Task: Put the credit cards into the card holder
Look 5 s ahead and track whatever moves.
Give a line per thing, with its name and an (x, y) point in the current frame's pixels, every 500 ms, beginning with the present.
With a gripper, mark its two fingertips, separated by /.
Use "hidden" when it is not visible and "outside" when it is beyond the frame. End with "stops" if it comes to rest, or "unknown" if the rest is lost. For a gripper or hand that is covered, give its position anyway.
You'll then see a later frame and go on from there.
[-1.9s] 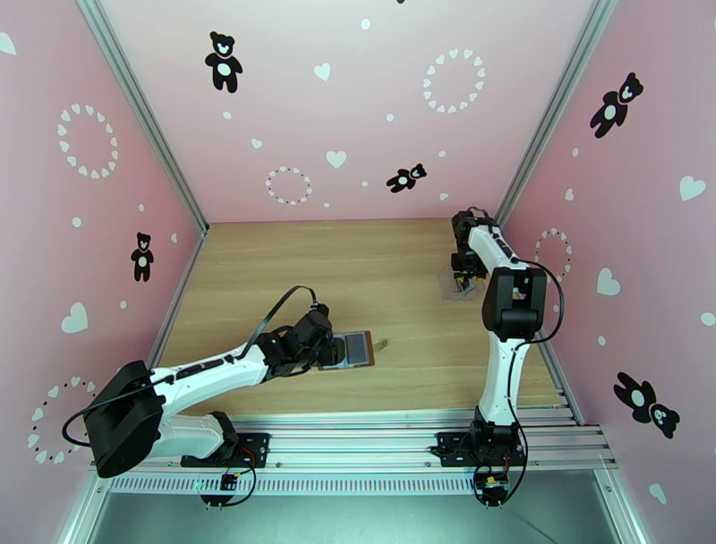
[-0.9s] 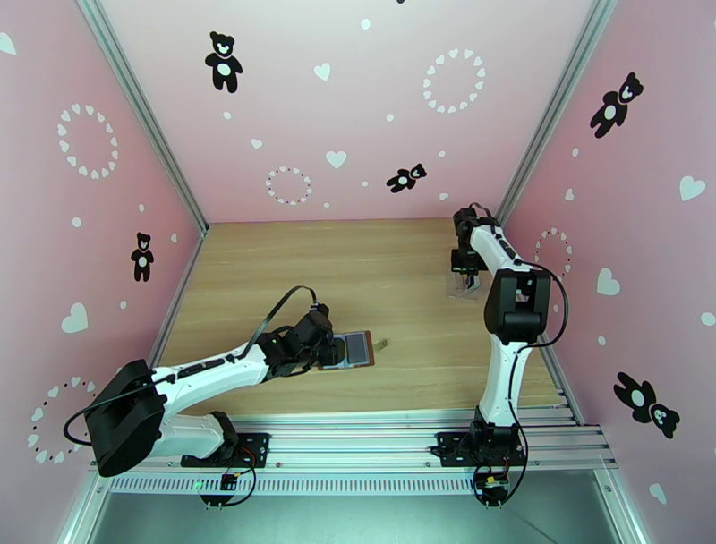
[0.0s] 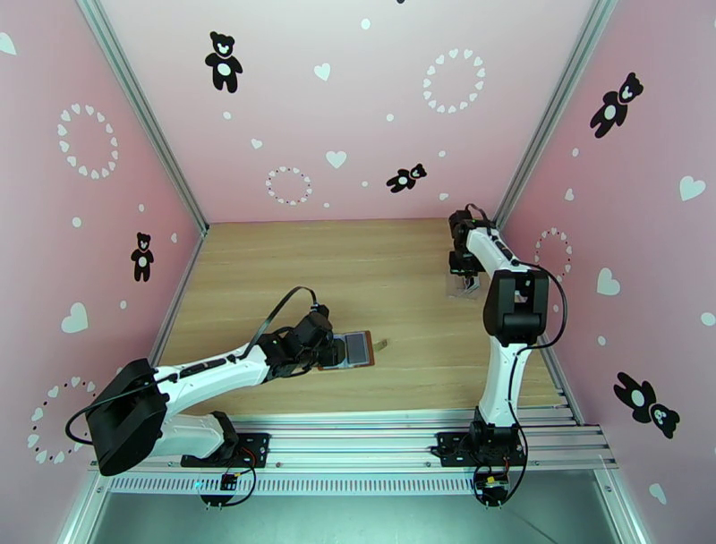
black credit card: (462, 278) (462, 278) (462, 278) (462, 278) (462, 278) (461, 278) (460, 276) hidden (423, 285) (374, 330) (351, 343)
right gripper: (455, 275)/(465, 275) (455, 275)/(464, 275) (455, 275)/(464, 275) (455, 275)/(464, 275) (455, 275)/(463, 275) (456, 276)/(461, 276) (456, 275)/(460, 275) (451, 270)/(455, 270) (422, 283)/(425, 284) (377, 328)/(378, 332) (357, 339)/(358, 344)

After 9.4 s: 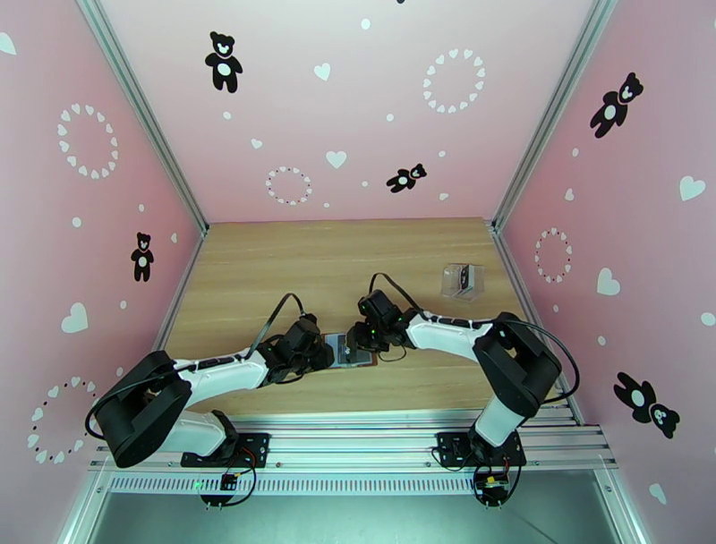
black credit card: (348, 348) (345, 348) (343, 347) (340, 347) (335, 347) (332, 347) (332, 347) (332, 347) (333, 347) (336, 346) (339, 346)
left gripper: (332, 350)/(332, 359) (332, 350)/(332, 360) (331, 350)/(331, 360) (330, 350)/(330, 360) (327, 345)/(328, 359) (327, 344)/(328, 358) (328, 344)/(329, 359) (329, 344)/(330, 359) (333, 343)/(334, 358) (339, 343)/(339, 356) (348, 339)/(348, 352)

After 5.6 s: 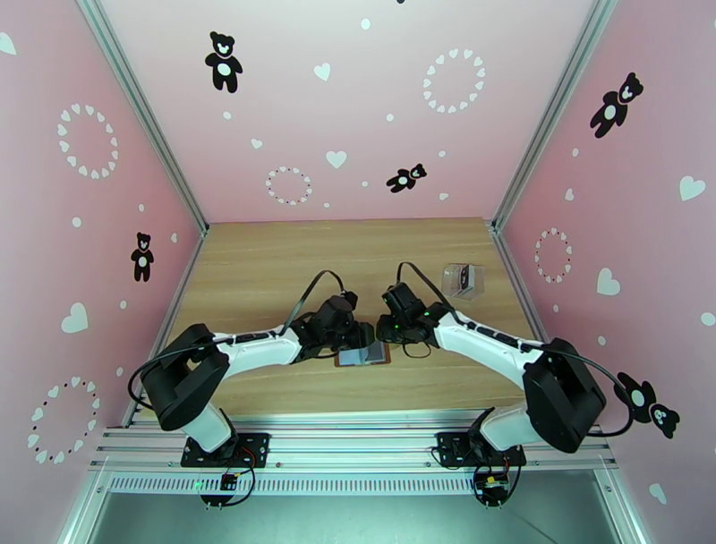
left gripper: (371, 328)/(371, 340) (377, 330)/(377, 341) (356, 336)/(356, 347) (350, 344)/(350, 355) stops
right gripper: (378, 332)/(381, 338) (400, 327)/(404, 333) (428, 288)/(434, 292) (458, 276)/(468, 279) stops

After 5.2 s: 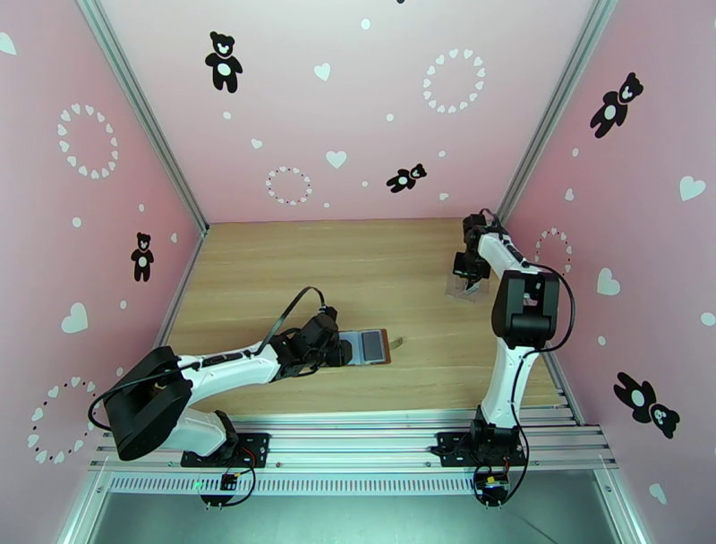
black credit card: (468, 280) (464, 279) (448, 285) (414, 310) (374, 343) (368, 346) (366, 347) stops
right gripper: (462, 276)/(467, 279) (460, 276)/(465, 279) (446, 282)/(450, 284) (415, 305)/(418, 308) (378, 338)/(379, 343) (372, 342)/(373, 346) stops

